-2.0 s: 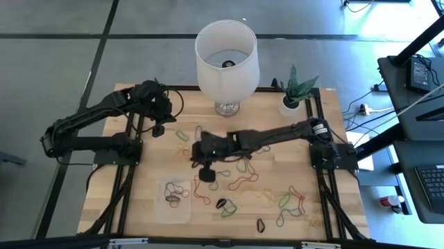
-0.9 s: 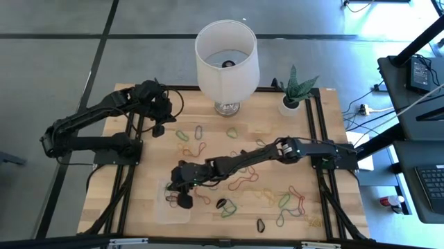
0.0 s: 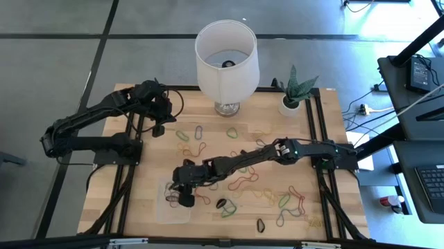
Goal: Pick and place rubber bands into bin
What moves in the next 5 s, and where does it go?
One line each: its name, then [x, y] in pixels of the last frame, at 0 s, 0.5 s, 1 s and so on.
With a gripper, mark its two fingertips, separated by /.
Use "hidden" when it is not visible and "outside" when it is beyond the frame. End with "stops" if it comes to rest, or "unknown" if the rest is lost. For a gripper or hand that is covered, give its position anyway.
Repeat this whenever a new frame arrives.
robot's left gripper: [176, 121]/[176, 121] [176, 121]/[176, 121] [176, 121]/[176, 121] [176, 121]/[176, 121] [176, 121]/[176, 121] [176, 121]/[176, 121] [184, 124]/[184, 124] [187, 142]/[187, 143] [197, 152]/[197, 158] [195, 156]/[195, 156] [201, 154]/[201, 154]
robot's right gripper: [174, 190]/[175, 185] [175, 188]/[175, 183] [198, 174]/[198, 174] [231, 178]/[231, 178] [258, 167]/[258, 167] [262, 156]/[262, 156] [261, 154]/[261, 154] [264, 154]/[264, 153] [269, 154]/[269, 153] stops

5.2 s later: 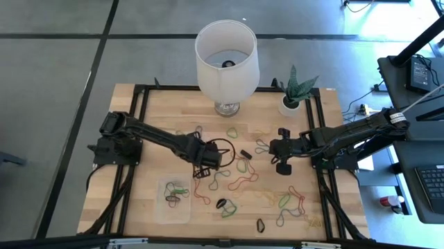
robot's left gripper: [201, 153]/[202, 156] [198, 154]/[201, 158] [197, 154]/[197, 154] [199, 150]/[199, 150] [188, 166]/[188, 166] [179, 192]/[179, 193] [174, 199]/[174, 199] [176, 207]/[176, 207] [175, 205]/[175, 205] [173, 204]/[175, 207] [176, 199]/[179, 203]

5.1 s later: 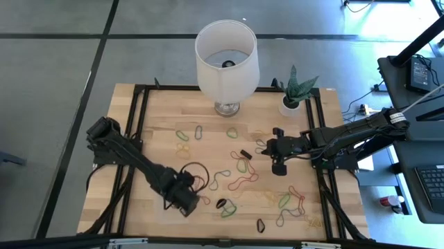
thick black rubber band: [246, 154] [246, 154] [246, 154] hidden hidden hidden hidden hidden [175, 193] [175, 189] [177, 186]
robot's left gripper: [178, 197]/[181, 200] [204, 159]/[206, 162] [204, 151]/[204, 152] [188, 148]/[188, 148] [184, 153]/[184, 153] [184, 153]/[184, 153] [181, 152]/[181, 152] [174, 150]/[174, 150] stops
robot's right gripper: [261, 154]/[261, 154] [254, 152]/[254, 152] [250, 148]/[250, 147] [249, 149]/[250, 149] [245, 155]/[248, 151] [248, 156]/[249, 155] [242, 163]/[243, 163] [190, 184]/[190, 184] [177, 192]/[178, 192] [176, 195]/[178, 191] [176, 192]/[178, 187]

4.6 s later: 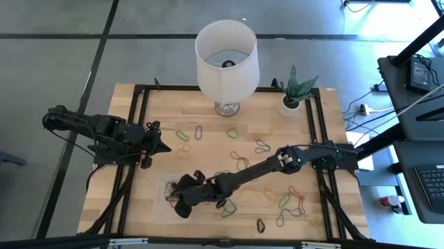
robot's left gripper: [171, 151]/[171, 151] [172, 151]/[172, 151] [177, 156]/[177, 156] [192, 157]/[192, 157] [198, 140]/[199, 142] [195, 135]/[198, 139] [199, 134]/[202, 137] [200, 138]/[200, 138] [194, 144]/[194, 144] [203, 140]/[204, 142] [199, 134]/[203, 138]
robot's right gripper: [176, 195]/[179, 190] [181, 187]/[182, 185] [208, 190]/[208, 190] [238, 186]/[238, 186] [263, 175]/[263, 175] [266, 178]/[266, 178] [264, 174]/[264, 174] [262, 172]/[262, 172] stops

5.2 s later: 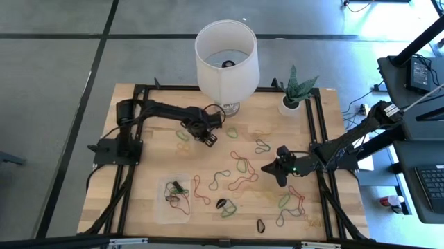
robot's left gripper: [198, 136]/[202, 140] [200, 142]/[200, 142] [197, 144]/[197, 144] [174, 171]/[174, 171] [172, 191]/[172, 191] [171, 189]/[171, 190] [171, 186]/[172, 191] [180, 196]/[180, 198] [185, 190]/[185, 190] [183, 175]/[183, 175] [186, 166]/[186, 166]
robot's right gripper: [261, 170]/[261, 169] [261, 169]/[261, 169] [261, 169]/[261, 169] [261, 169]/[261, 169] [261, 167]/[261, 167] [261, 167]/[261, 167] [261, 167]/[261, 167] [263, 169]/[263, 169] [296, 202]/[297, 201] [311, 224]/[315, 217] [312, 227]/[315, 220]

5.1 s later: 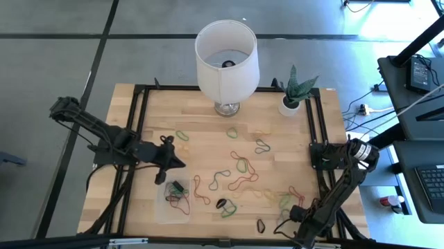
robot's left gripper: [186, 166]/[186, 166] [184, 166]/[184, 166] [181, 165]/[181, 165] [177, 160]/[177, 160] [176, 160]/[176, 160] [176, 160]/[176, 160] [176, 163]/[176, 163] [184, 167]/[184, 167] [210, 169]/[210, 169] [238, 173]/[238, 173] [239, 175]/[240, 179]
robot's right gripper: [312, 226]/[314, 222] [307, 224]/[307, 224] [257, 196]/[257, 196] [189, 183]/[189, 183] [179, 191]/[179, 191] [180, 193]/[181, 188] [187, 182]/[187, 179] [215, 181]/[215, 180] [255, 179]/[255, 179] [270, 174]/[270, 174] [274, 175]/[274, 175]

